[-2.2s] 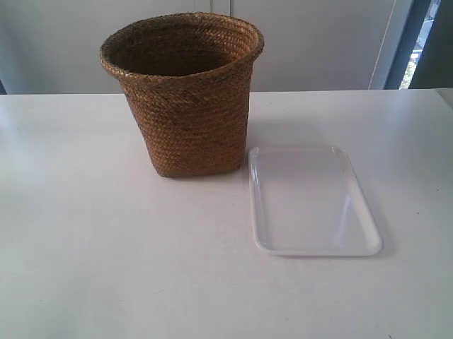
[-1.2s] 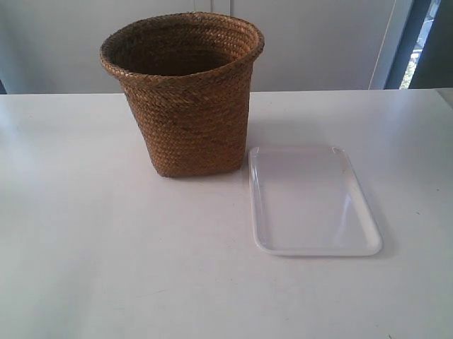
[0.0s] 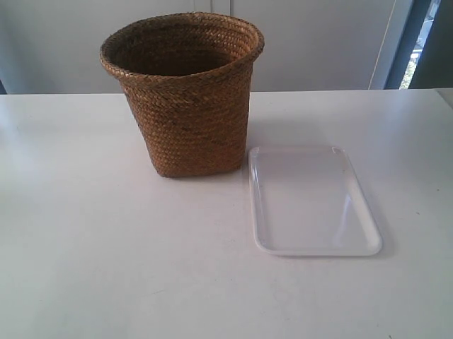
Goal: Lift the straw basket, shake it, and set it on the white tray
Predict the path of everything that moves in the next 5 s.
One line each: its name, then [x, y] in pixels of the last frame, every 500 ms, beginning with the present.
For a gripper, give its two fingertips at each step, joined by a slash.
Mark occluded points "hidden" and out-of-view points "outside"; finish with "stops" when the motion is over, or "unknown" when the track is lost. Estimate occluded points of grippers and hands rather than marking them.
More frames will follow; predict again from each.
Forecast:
robot's left gripper: outside outside outside outside outside outside [35, 34]/[38, 33] [47, 35]/[49, 34] [56, 39]/[63, 36] [66, 37]/[92, 24] [76, 25]/[101, 12]
robot's right gripper: outside outside outside outside outside [392, 7]/[392, 7] outside outside outside outside outside

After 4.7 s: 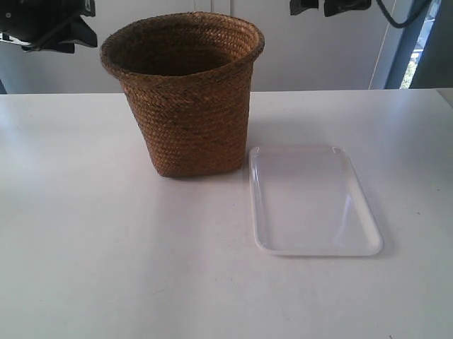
woven straw basket: [185, 95] [185, 95] [185, 95] [185, 95] [185, 95] [185, 95] [185, 96] [185, 96] [183, 92] [179, 84] [176, 82]
robot's left gripper: [76, 45]/[101, 32] [84, 38]/[109, 25] [88, 46]/[118, 32] [99, 44]/[127, 29] [102, 51]/[130, 36] [107, 55]/[134, 40] [112, 69]/[139, 56] [112, 67]/[139, 53] [116, 61]/[132, 52] [114, 41]/[124, 35] [102, 37]/[113, 30]
robot's right gripper: [289, 11]/[323, 12] outside/[301, 8] [254, 19]/[291, 30] [249, 14]/[287, 24] [241, 33]/[276, 43] [237, 37]/[272, 48] [231, 47]/[265, 59] [228, 54]/[262, 62] [233, 51]/[249, 55] [230, 32]/[248, 34] [237, 33]/[257, 35]

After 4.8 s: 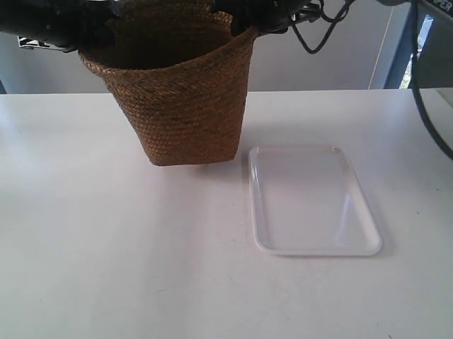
woven straw basket: [177, 79] [174, 89] [171, 99] [175, 118] [180, 137] [173, 141] [165, 153] [164, 153] [163, 154] [166, 157] [173, 157]
red cylinder: hidden hidden [193, 140] [197, 157] [201, 176] [191, 181] [186, 192] [186, 186] [185, 184] [189, 188] [195, 191]
red cylinder: hidden hidden hidden hidden [233, 200] [223, 207] [217, 218] [217, 214] [217, 213] [221, 218] [228, 219]
red cylinder: hidden hidden hidden hidden [176, 213] [164, 218] [161, 226] [159, 224] [157, 225] [161, 230] [168, 232]
robot's left gripper: [105, 37]/[116, 30] [111, 40]/[122, 34] [89, 40]/[102, 33] [90, 58]/[104, 54] [103, 96]/[117, 94] [97, 89]/[112, 87] [78, 106]/[93, 104] [82, 102]/[97, 102] [81, 112]/[96, 113] [84, 120]/[99, 119] [84, 120]/[99, 118]
robot's right gripper: [233, 33]/[252, 34] [244, 39]/[265, 41] [244, 67]/[268, 66] [251, 89]/[275, 88] [243, 116]/[267, 109] [245, 140]/[269, 131] [246, 149]/[270, 143] [237, 151]/[261, 143] [236, 152]/[260, 143] [238, 156]/[262, 149] [254, 146]/[278, 139]

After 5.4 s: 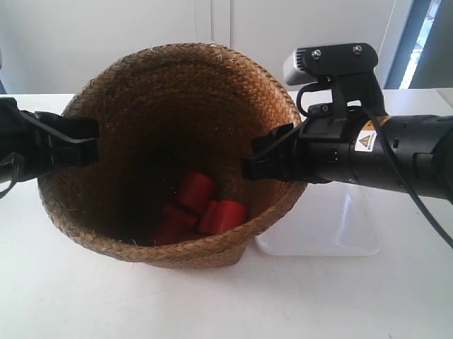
woven straw basket: [175, 156] [173, 116] [168, 137] [163, 142] [151, 140] [145, 120] [143, 136] [146, 144] [142, 140] [143, 120] [146, 123]
red cylinder: [195, 191] [200, 150] [167, 178] [188, 194] [188, 219] [206, 170] [204, 182] [168, 198] [156, 197] [157, 183] [165, 185]
red cylinder: [229, 218] [238, 177] [211, 209] [214, 208] [202, 193] [192, 205] [202, 225] [187, 229] [179, 228] [180, 211] [186, 215]
red cylinder: [169, 231] [167, 192] [165, 220] [161, 220] [139, 225] [143, 193] [135, 216] [147, 235] [139, 233] [140, 213] [148, 213]
robot's left gripper: [85, 118]/[99, 116] [87, 65]/[102, 63] [76, 92]/[90, 90] [65, 54]/[79, 51] [62, 93]/[76, 91] [29, 23]/[42, 17] [56, 81]/[70, 78] [52, 103]/[65, 101] [47, 96]/[60, 94] [29, 81]/[43, 78] outside
robot's right gripper: [252, 148]/[276, 142] [254, 100]/[281, 93] [249, 137]/[274, 131] [243, 98]/[270, 92] [233, 133]/[259, 126] [225, 56]/[255, 48] [219, 130]/[245, 122] [226, 140]/[252, 132] [223, 141]/[249, 133] [240, 129]/[265, 124] [238, 38]/[268, 36]

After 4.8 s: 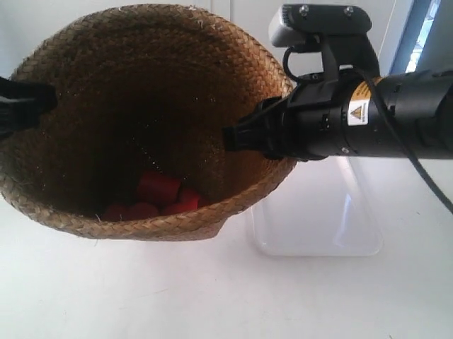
woven straw basket: [144, 124] [150, 123] [138, 60] [143, 117] [134, 60] [191, 70] [273, 76] [308, 95] [324, 107] [321, 120] [325, 126]
red cylinder: [159, 189] [174, 179] [188, 105] [163, 161] [188, 47] [197, 109] hidden hidden hidden hidden hidden
red cylinder: [180, 214] [194, 215] [207, 139] [183, 204] [207, 105] hidden hidden hidden hidden hidden hidden
red cylinder: [142, 217] [156, 208] [162, 137] [142, 192] [153, 89] hidden hidden hidden hidden hidden hidden
robot's left gripper: [36, 81]/[50, 77] [58, 73]/[71, 70] [21, 5]/[35, 1] [47, 73]/[60, 69] [15, 7]/[27, 1] [56, 45]/[69, 39] [176, 38]/[187, 30] [228, 61]/[240, 53] [242, 70]/[254, 63] [244, 87]/[256, 82] [244, 85]/[256, 79]
robot's right gripper: [240, 124]/[266, 119] [233, 126]/[258, 121] [217, 35]/[248, 29] [226, 111]/[252, 105] [217, 56]/[246, 50] [249, 91]/[277, 86] [353, 43]/[382, 38] [388, 74]/[415, 69] [400, 86]/[428, 81] [395, 117]/[422, 112] [401, 102]/[428, 95]

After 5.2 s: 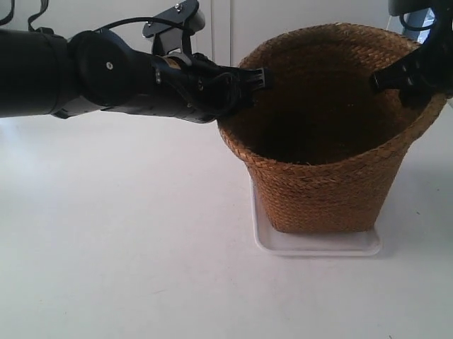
woven straw basket: [328, 126] [325, 129] [325, 129] [325, 131] [326, 131] [326, 131] [323, 132] [319, 134] stops
robot's left gripper: [245, 93]/[257, 87] [246, 94]/[257, 88] [246, 94]/[257, 89] [236, 96]/[269, 85] [234, 88]/[268, 78] [233, 80]/[267, 71] [220, 54]/[254, 44] outside outside outside outside
robot's right gripper: [403, 102]/[430, 95] [402, 117]/[429, 110] [401, 115]/[428, 109] [396, 111]/[439, 101] [393, 107]/[446, 94] [398, 95]/[452, 82] [400, 83]/outside outside [341, 3]/[341, 3] [351, 104]/[351, 104] [351, 105]/[351, 105]

